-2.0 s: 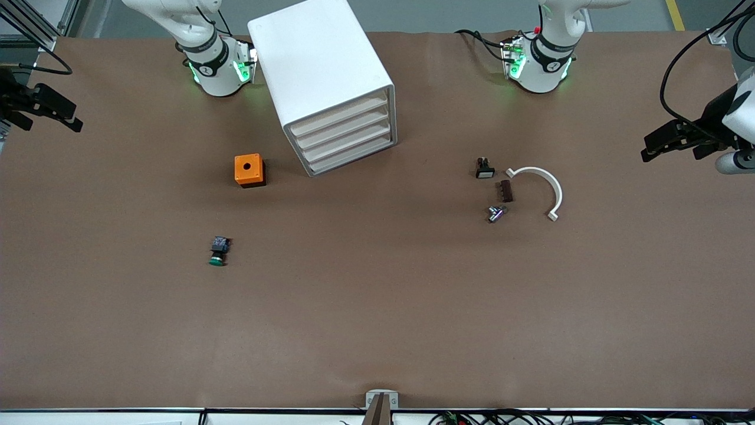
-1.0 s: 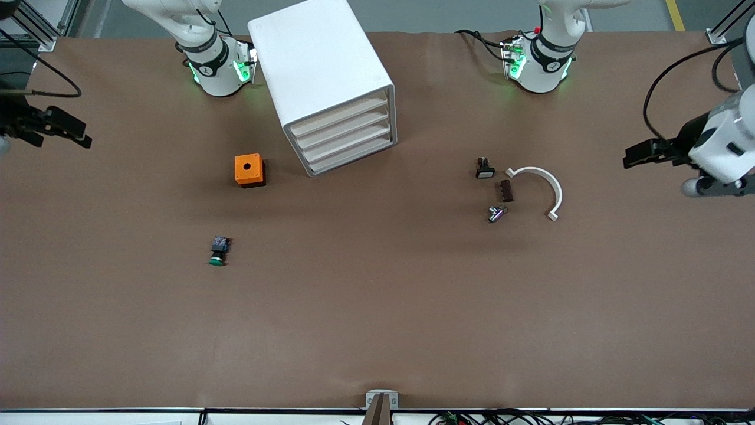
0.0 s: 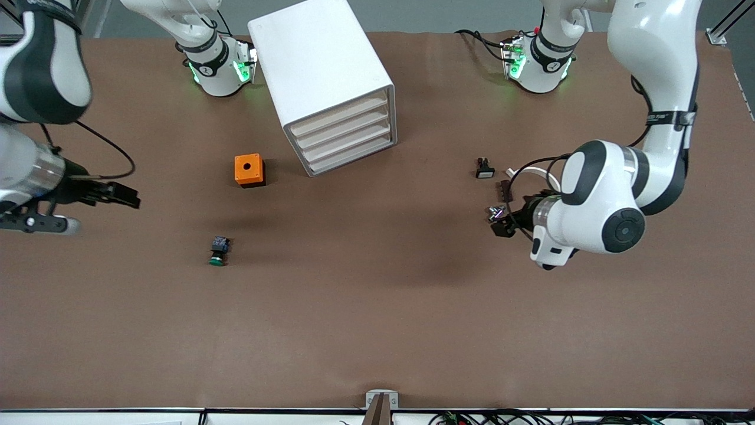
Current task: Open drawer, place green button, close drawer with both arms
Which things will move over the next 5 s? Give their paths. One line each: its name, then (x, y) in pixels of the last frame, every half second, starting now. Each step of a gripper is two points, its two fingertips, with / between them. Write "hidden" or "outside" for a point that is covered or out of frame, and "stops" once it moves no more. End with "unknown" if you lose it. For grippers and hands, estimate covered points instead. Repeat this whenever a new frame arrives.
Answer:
green push button: (219, 250) (219, 250) (219, 250) (219, 250) (219, 250) (219, 250) (212, 246) (216, 244) (227, 246) (247, 241) (291, 220)
white drawer: (334, 123) (334, 123) (334, 123) (334, 123) (334, 123) (334, 123) (334, 123) (334, 123) (337, 127) (344, 139) (352, 153)
robot's left gripper: (494, 220)/(523, 200) (445, 216)/(461, 185) (415, 210)/(417, 178) (395, 185)/(394, 158) (389, 164)/(388, 144) (383, 152)/(383, 139) (375, 136)/(374, 123) (374, 129)/(374, 125) (376, 136)/(376, 133) (386, 155)/(386, 152) (396, 170)/(395, 167)
robot's right gripper: (98, 202)/(138, 205) (153, 227)/(186, 233) (187, 240)/(216, 247) (201, 244)/(229, 250) (208, 245)/(228, 249) (215, 244)/(227, 247) (206, 238)/(219, 242) (212, 234)/(225, 239) (224, 236)/(236, 242) (239, 236)/(251, 242) (283, 216)/(295, 224)

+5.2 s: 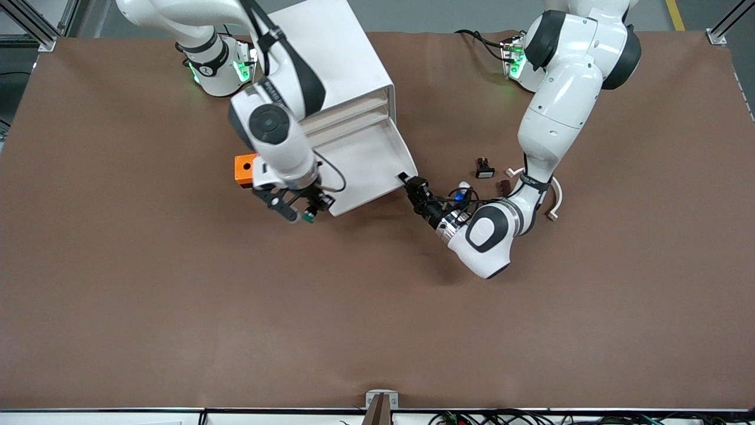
green push button: (313, 209) (332, 191) (352, 172) (362, 166) (369, 162) (370, 161) (370, 161) (370, 161) (370, 161) (370, 161) hidden
robot's left gripper: (400, 177)/(400, 174) (401, 181)/(401, 174) (401, 193)/(403, 171) (407, 199)/(418, 172) (425, 223)/(445, 195) (436, 256)/(459, 234) (414, 264)/(442, 247) (395, 251)/(424, 236) (377, 235)/(407, 222) (366, 221)/(395, 210) (353, 206)/(383, 196)
robot's right gripper: (312, 199)/(323, 207) (344, 171)/(355, 180) (354, 159)/(365, 167) (361, 158)/(372, 166) (366, 150)/(383, 161) (347, 160)/(378, 174) (282, 184)/(319, 192) (179, 198)/(220, 198) (64, 175)/(109, 171) (40, 173)/(88, 170) (1, 160)/(52, 159)

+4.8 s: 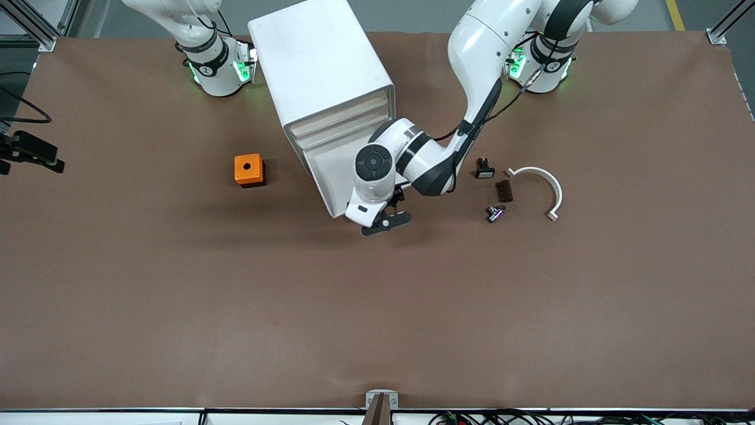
white drawer: (357, 163) (347, 145) (340, 134) (336, 126) stops
robot's left gripper: (361, 214)/(390, 204) (347, 194)/(376, 186) (340, 182)/(369, 175) (335, 169)/(363, 162) (335, 163)/(363, 154) (336, 163)/(363, 154) (332, 156)/(359, 147) (331, 161)/(359, 151) (351, 202)/(380, 189) (410, 242)/(439, 222) (467, 245)/(493, 220)
robot's right gripper: (12, 170)/(62, 168) (4, 152)/(55, 150) (22, 134)/(72, 130) (32, 126)/(80, 123) (30, 125)/(77, 122) (32, 126)/(79, 124) (29, 130)/(77, 126) (16, 134)/(66, 128) stops

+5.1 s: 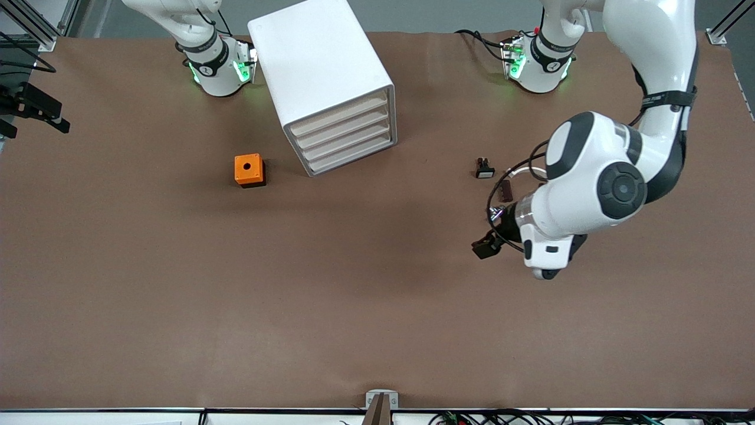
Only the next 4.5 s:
robot's left gripper: (477, 247)/(502, 220) (505, 247)/(535, 226) (545, 227)/(583, 218) (590, 203)/(630, 197) (607, 189)/(648, 184) (610, 173)/(653, 168) (625, 162)/(670, 157) (642, 148)/(688, 142) (642, 147)/(690, 143) (640, 143)/(688, 140)

